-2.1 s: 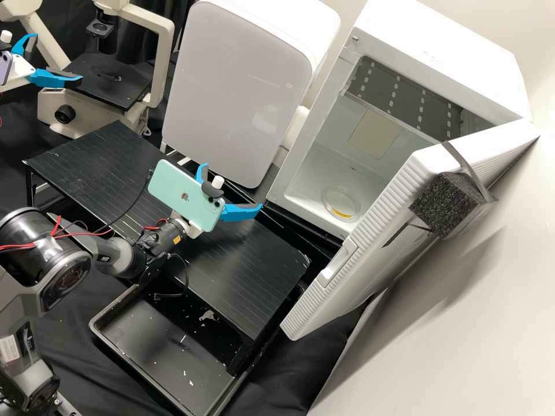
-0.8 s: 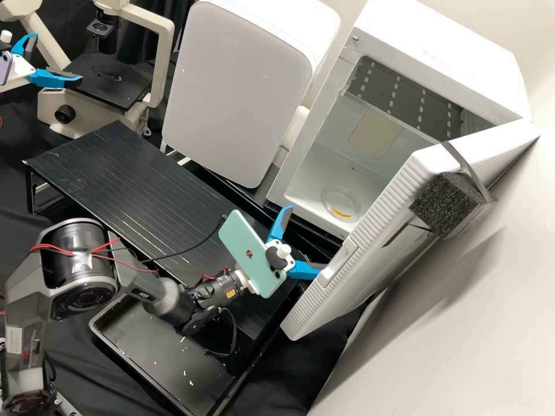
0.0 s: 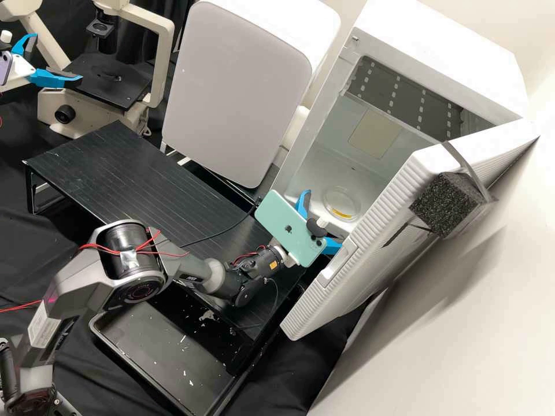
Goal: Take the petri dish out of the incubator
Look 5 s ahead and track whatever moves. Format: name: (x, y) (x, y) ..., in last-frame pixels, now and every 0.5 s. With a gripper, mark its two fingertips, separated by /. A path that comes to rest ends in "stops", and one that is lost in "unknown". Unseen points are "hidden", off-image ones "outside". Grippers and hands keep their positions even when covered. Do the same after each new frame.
clear petri dish lid with yellow label: (341, 203) (341, 203) (341, 203) (341, 203) (341, 203) (341, 203) (341, 203) (342, 203) (341, 207) (331, 216) (301, 217)
clear petri dish base: (341, 205) (341, 205) (341, 205) (341, 205) (341, 205) (341, 205) (341, 205) (342, 205) (340, 209) (330, 218) (307, 227)
right gripper: (310, 190)/(350, 244) (308, 181)/(358, 229) (314, 181)/(362, 228) (312, 181)/(362, 226) (314, 182)/(363, 224) (317, 184)/(363, 222) (325, 186)/(362, 217) (329, 188)/(362, 213) (328, 192)/(362, 217) (318, 199)/(352, 226) (287, 200)/(322, 228)

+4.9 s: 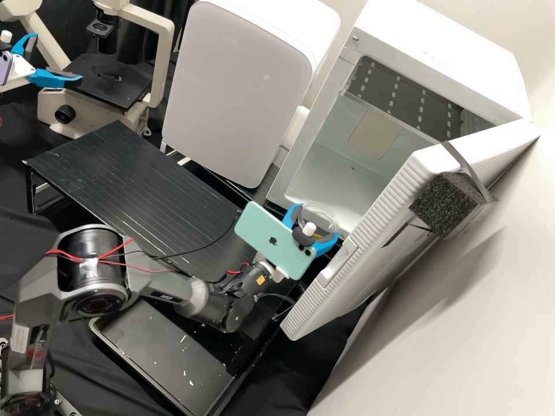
clear petri dish lid with yellow label: (316, 222) (241, 197) (242, 200) (269, 218) (275, 225) (276, 225) (269, 220) (273, 224) (276, 226) (278, 232) (280, 235)
clear petri dish base: (314, 225) (277, 233) stops
right gripper: (303, 205)/(337, 233) (223, 182)/(262, 206) (223, 186)/(262, 211) (251, 203)/(288, 229) (259, 209)/(294, 237) (260, 210)/(295, 237) (253, 205)/(288, 231) (258, 209)/(292, 235) (260, 211)/(294, 238) (262, 216)/(295, 245) (265, 219)/(298, 248)

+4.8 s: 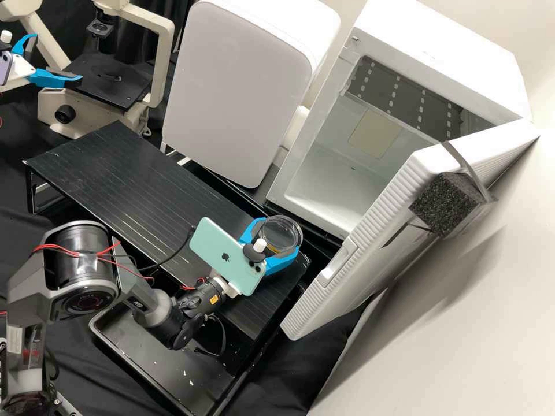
clear petri dish lid with yellow label: (280, 235) (279, 235) (278, 235) (278, 235) (270, 225) (270, 229) (270, 230) (271, 232) (273, 234) stops
right gripper: (265, 218)/(298, 248) (264, 219)/(297, 248) (263, 219)/(296, 247) (264, 219)/(297, 247) (253, 210)/(288, 236) (254, 213)/(288, 239) (254, 215)/(289, 240) (253, 215)/(292, 244) (252, 216)/(295, 249) (250, 218)/(301, 257) (249, 220)/(302, 263)

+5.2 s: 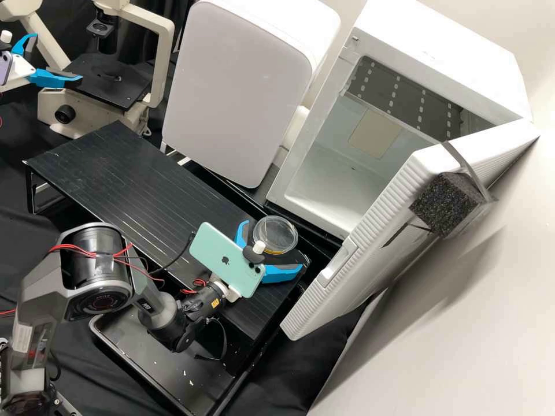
right gripper: (248, 221)/(303, 265) (249, 218)/(304, 261) (250, 214)/(303, 255) (253, 215)/(300, 251) (257, 217)/(298, 247) (256, 218)/(294, 247) (249, 221)/(287, 251) (259, 218)/(297, 246) (266, 213)/(304, 240) stops

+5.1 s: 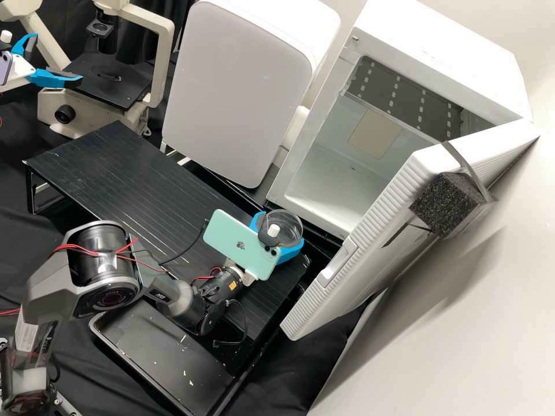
clear petri dish lid with yellow label: (281, 229) (280, 229) (281, 235) (281, 237) (281, 237) (281, 237) (281, 237) (281, 237) (282, 237) (282, 237) (278, 240)
right gripper: (265, 211)/(304, 239) (264, 211)/(304, 239) (256, 209)/(307, 244) (253, 215)/(308, 257) (254, 213)/(309, 257) (253, 215)/(309, 257) (252, 212)/(308, 252) (258, 212)/(306, 248) (262, 214)/(306, 247) (266, 217)/(305, 246) (263, 220)/(301, 251)

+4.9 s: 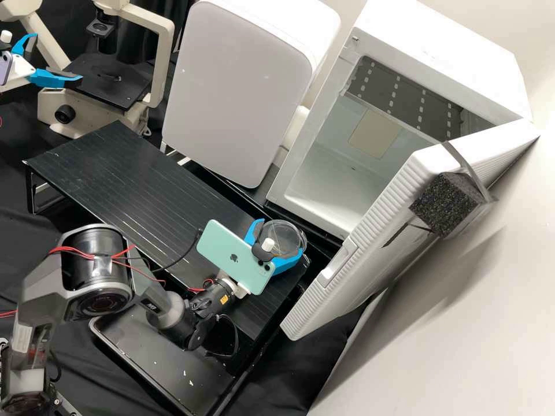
clear petri dish lid with yellow label: (279, 239) (256, 238) (235, 231) (258, 232) (281, 233) (294, 235) (291, 237) stops
right gripper: (264, 219)/(302, 250) (240, 219)/(280, 248) (218, 213)/(260, 239) (242, 213)/(282, 241) (266, 214)/(304, 243) (280, 215)/(317, 246) (276, 217)/(314, 249) (269, 219)/(312, 256) (262, 218)/(313, 260) (268, 218)/(321, 262) (273, 217)/(327, 261)

